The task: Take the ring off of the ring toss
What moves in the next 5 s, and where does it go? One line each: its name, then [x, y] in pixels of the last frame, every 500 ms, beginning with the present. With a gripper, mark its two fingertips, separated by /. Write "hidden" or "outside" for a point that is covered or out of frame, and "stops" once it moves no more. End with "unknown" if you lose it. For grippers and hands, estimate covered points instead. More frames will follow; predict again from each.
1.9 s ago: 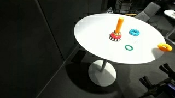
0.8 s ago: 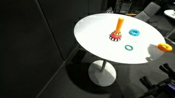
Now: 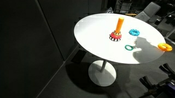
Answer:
gripper: [167, 24]/[156, 25] [153, 22]/[143, 23] [152, 23]/[143, 24] [150, 24]/[140, 25] [140, 28]/[131, 30] [132, 30]/[124, 32] [126, 30]/[119, 33] [123, 31]/[117, 34] [120, 31]/[117, 32] [119, 31]/[119, 31] [122, 29]/[117, 31]

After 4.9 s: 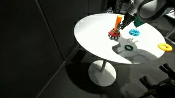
small black and white striped ring: [116, 30] [116, 30] [116, 30] [116, 30] [116, 30] [116, 30] [116, 29] [116, 27] [116, 20] [119, 13] [125, 11]
gripper: [121, 29]/[117, 31] [124, 28]/[117, 31] [124, 28]/[117, 31] [122, 29]/[116, 32] [121, 29]/[114, 32] [119, 29]/[113, 31] [118, 28]/[113, 31] [118, 26]/[113, 28] [118, 19]/[113, 21] [121, 12]/[115, 12] [128, 10]/[122, 10]

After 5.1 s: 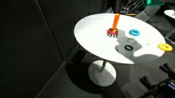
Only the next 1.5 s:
small black and white striped ring: [126, 11] [127, 31] [125, 29] [121, 32]
gripper: [129, 10]/[123, 11] [135, 15]/[125, 16] [139, 20]/[130, 21] [144, 21]/[134, 22]

